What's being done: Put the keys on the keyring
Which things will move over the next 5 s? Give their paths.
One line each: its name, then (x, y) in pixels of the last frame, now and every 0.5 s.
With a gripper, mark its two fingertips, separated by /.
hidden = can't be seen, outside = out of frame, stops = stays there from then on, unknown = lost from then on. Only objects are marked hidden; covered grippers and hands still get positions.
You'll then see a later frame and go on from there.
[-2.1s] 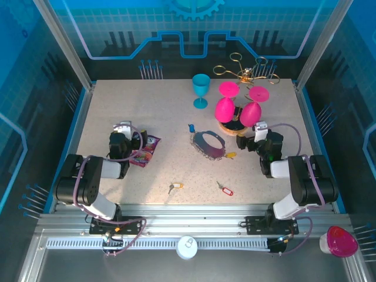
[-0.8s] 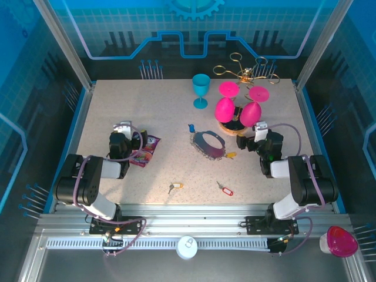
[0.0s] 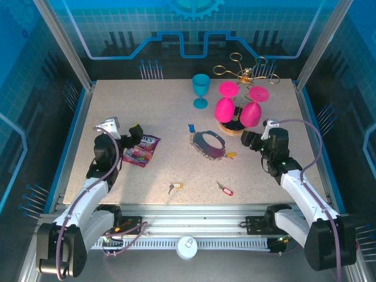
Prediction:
large metal keyring holder with tags: (209, 145) (209, 145) (209, 145) (209, 145) (209, 145) (209, 145) (209, 145) (205, 148) (200, 151) (195, 155) (197, 155)
robot's left gripper: (118, 128)/(137, 125) (161, 147)/(175, 143) (198, 151)/(207, 150) (209, 154)/(216, 153) (208, 155)/(213, 155) (209, 157)/(212, 157) (213, 156)/(213, 156) (210, 148)/(210, 148) (201, 143)/(201, 143) (198, 147)/(198, 147) (200, 148)/(200, 148)
robot's right gripper: (245, 132)/(260, 135) (237, 156)/(246, 158) (239, 159)/(247, 161) (243, 157)/(250, 160) (243, 158)/(250, 160) (243, 159)/(251, 161) (243, 159)/(251, 161) (243, 156)/(249, 157) (233, 140)/(240, 139) (210, 149)/(213, 142) (201, 150)/(202, 146)

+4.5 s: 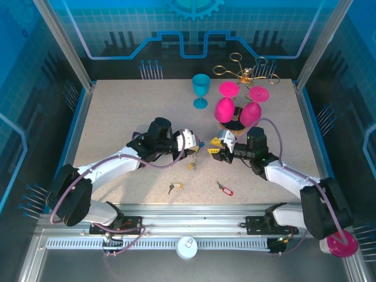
robot's left gripper: (198, 147)/(198, 147) (200, 148)/(200, 148) (199, 145)/(199, 146) (192, 142)/(193, 148) (192, 145)/(193, 149) (194, 146)/(194, 147) (196, 142)/(196, 142) (197, 143)/(197, 143) (197, 142)/(197, 143) (188, 140)/(191, 148) (189, 145)/(190, 151)
robot's right gripper: (209, 150)/(211, 143) (201, 150)/(202, 146) (200, 147)/(200, 146) (198, 148)/(198, 147) (196, 148)/(196, 148) (196, 148)/(197, 143) (200, 146)/(201, 140) (199, 145)/(200, 141) (199, 144)/(199, 143) (197, 145)/(198, 145) (194, 149)/(194, 149)

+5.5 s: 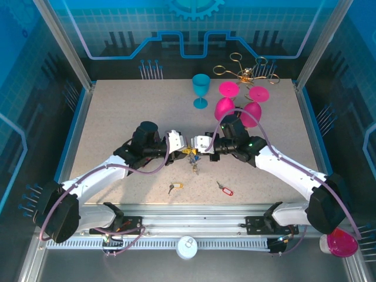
robot's right gripper: (193, 150)/(193, 150) (195, 153)/(195, 147) (196, 151)/(197, 145) (194, 150)/(194, 147) (194, 150)/(194, 149) (194, 152)/(194, 152) (193, 150)/(193, 150) (193, 151)/(194, 146) (204, 151)/(206, 143) (208, 149)/(212, 143) (200, 156)/(201, 149)

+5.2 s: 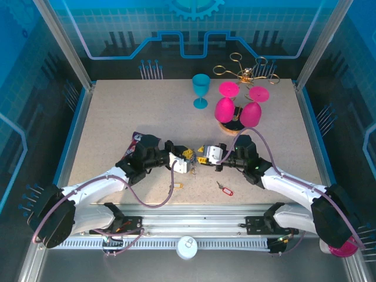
robot's left gripper: (192, 152)/(192, 152) (192, 153)/(192, 153) (191, 154)/(191, 154) (191, 152)/(191, 155) (191, 152)/(191, 152) (191, 152)/(191, 152) (190, 153)/(190, 153) (172, 133)/(180, 150) (148, 158)/(159, 156) (154, 188)/(163, 182) (169, 182)/(176, 179)

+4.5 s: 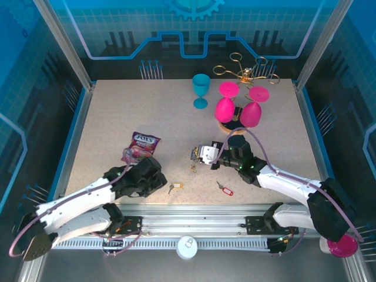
large metal keyring holder with tags: (194, 159) (194, 160) (194, 160) (194, 160) (194, 160) (194, 161) (194, 161) (193, 163) (191, 165) (189, 167) (188, 168)
key with yellow tag: (175, 187) (175, 187) (175, 187) (175, 187) (175, 187) (175, 184) (176, 172) (178, 166) (181, 164) stops
robot's left gripper: (154, 188)/(163, 182) (169, 182)/(176, 178) (169, 185)/(175, 182) (170, 186)/(174, 184) (170, 186)/(173, 185) (171, 185)/(171, 185) (170, 168)/(170, 169) (171, 162)/(171, 162) (180, 162)/(180, 163) stops
robot's right gripper: (197, 151)/(197, 151) (197, 151)/(197, 151) (197, 151)/(197, 151) (197, 152)/(197, 151) (197, 152)/(197, 152) (197, 153)/(197, 152) (197, 152)/(198, 152) (196, 155)/(196, 154) (195, 158)/(195, 157) (192, 158)/(192, 157) (190, 159)/(190, 158)

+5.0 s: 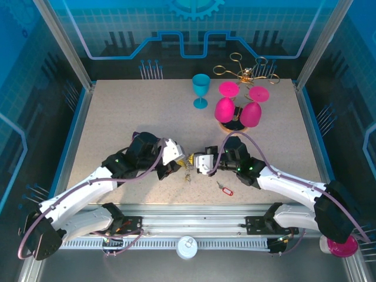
robot's left gripper: (183, 163)/(183, 164) (181, 161)/(181, 162) (183, 160)/(183, 161) (184, 162)/(184, 162) (184, 161)/(184, 161) (184, 160)/(184, 160) (183, 159)/(183, 160) (183, 160)/(183, 160) (183, 159)/(183, 159) (181, 155)/(184, 163) (178, 154)/(179, 163)

